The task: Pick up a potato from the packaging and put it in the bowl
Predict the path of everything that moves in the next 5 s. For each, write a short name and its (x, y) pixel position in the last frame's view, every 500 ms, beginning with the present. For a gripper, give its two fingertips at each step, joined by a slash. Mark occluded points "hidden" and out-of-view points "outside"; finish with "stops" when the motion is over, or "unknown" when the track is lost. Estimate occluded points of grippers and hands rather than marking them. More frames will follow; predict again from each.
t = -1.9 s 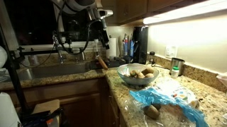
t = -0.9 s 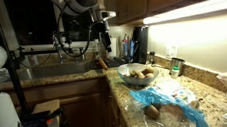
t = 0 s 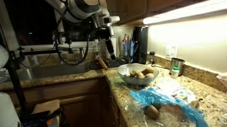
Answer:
gripper: (114, 59)/(113, 55) (117, 65)/(118, 60) (121, 71)/(124, 63) (125, 73)/(130, 63) (130, 75)/(136, 64) (134, 79)/(142, 66) (135, 82)/(145, 69) (136, 83)/(144, 71) (140, 90)/(150, 77) (140, 96)/(152, 84) (144, 102)/(158, 90)

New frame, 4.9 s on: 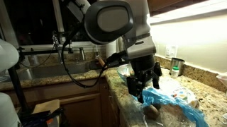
gripper: (142, 101)/(156, 88) (152, 105)/(167, 91) (156, 104)/(167, 91) (151, 103)/(162, 90) (152, 104)/(163, 92) (155, 106)/(164, 94) (155, 108)/(163, 95) (154, 114)/(162, 102) (154, 113)/(161, 102) (151, 111)/(158, 100) (149, 109)/(156, 99)

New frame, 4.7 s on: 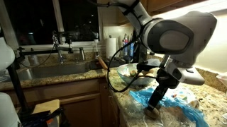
gripper: (150, 110)/(157, 100) (149, 109)/(156, 100) (148, 108)/(155, 100) (147, 107)/(155, 100) (147, 108)/(155, 101) (144, 109)/(153, 102) (143, 111)/(152, 105) (143, 112)/(152, 106) (147, 115)/(155, 107) (147, 115)/(155, 108) (146, 114)/(153, 106)

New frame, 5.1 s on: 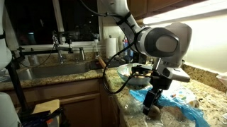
gripper: (146, 114)/(153, 106) (146, 114)/(152, 106) (147, 113)/(150, 109) (147, 113)/(150, 109) (147, 113)/(150, 109) (150, 112)/(153, 108) (154, 108)/(156, 104) (151, 108)/(155, 103) (150, 109)/(155, 100) (149, 110)/(155, 102) (149, 108)/(155, 100)

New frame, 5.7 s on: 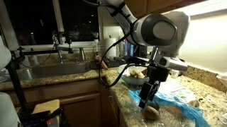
gripper: (142, 107)/(150, 101) (144, 110)/(151, 103) (144, 113)/(151, 106) (144, 115)/(151, 107) (145, 115)/(152, 107) (145, 118)/(152, 111) (147, 119)/(152, 112) (150, 117)/(152, 114) (149, 117)/(153, 113) (149, 118)/(153, 112) (151, 117)/(152, 114)

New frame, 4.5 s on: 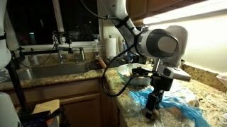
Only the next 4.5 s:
large brown potato: (151, 114) (150, 114) (151, 113) (151, 112) (151, 112) (151, 111) (150, 111) (149, 110) stops
gripper: (149, 118)/(154, 111) (150, 117)/(152, 114) (152, 116)/(153, 115) (153, 116)/(153, 115) (156, 115)/(156, 115) (156, 114)/(157, 113) (153, 111)/(157, 106) (147, 106)/(153, 100) (140, 99)/(146, 95) (136, 101)/(144, 98)

